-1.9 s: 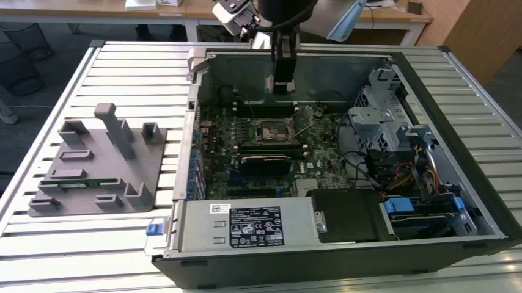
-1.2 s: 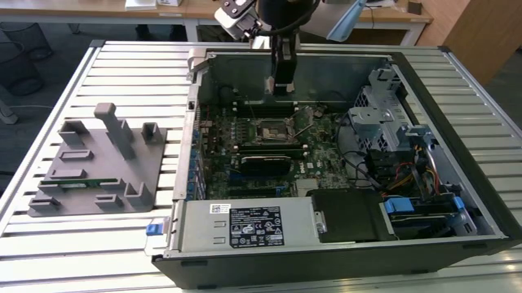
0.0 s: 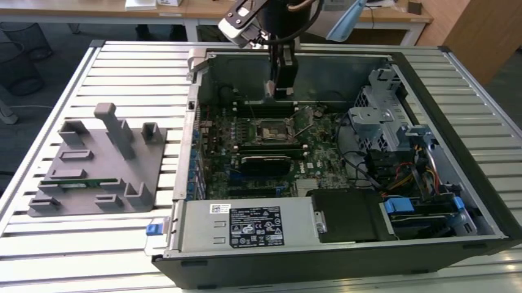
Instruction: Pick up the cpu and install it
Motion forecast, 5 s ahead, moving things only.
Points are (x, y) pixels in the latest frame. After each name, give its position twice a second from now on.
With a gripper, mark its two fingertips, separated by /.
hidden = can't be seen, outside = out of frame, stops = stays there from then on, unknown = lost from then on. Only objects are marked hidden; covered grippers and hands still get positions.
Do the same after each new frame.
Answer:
square silver CPU chip: (279, 88) (279, 90) (279, 93) (280, 96) (280, 98) (280, 102) stops
gripper: (278, 103)/(275, 88) (278, 106)/(275, 90) (280, 108)/(277, 92) (280, 109)/(277, 94) (280, 112)/(277, 97) (279, 116)/(276, 101) stops

